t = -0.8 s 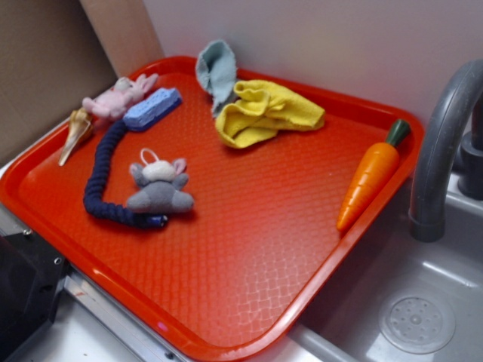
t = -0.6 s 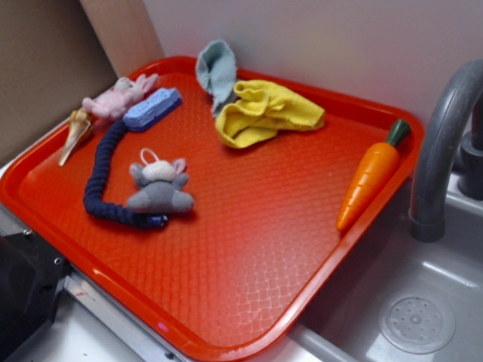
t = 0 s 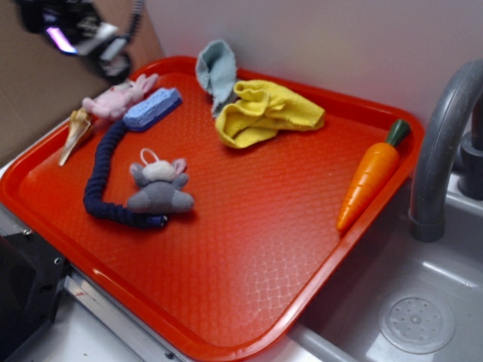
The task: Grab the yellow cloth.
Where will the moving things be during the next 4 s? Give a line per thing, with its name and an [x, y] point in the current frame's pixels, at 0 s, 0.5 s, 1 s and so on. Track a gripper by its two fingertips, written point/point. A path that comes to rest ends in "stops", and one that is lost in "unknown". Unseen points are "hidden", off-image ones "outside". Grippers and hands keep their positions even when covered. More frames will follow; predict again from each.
yellow cloth: [265, 112] [265, 112] [265, 112] [264, 114] [261, 115] [224, 93] [145, 46] [63, 10] [64, 6]
black robot gripper: [50, 42]/[113, 80] [159, 74]/[216, 111] [191, 75]/[245, 105] [220, 87]/[268, 116] [238, 114]/[277, 143] [206, 93]/[239, 115] [134, 44]/[164, 62] outside outside

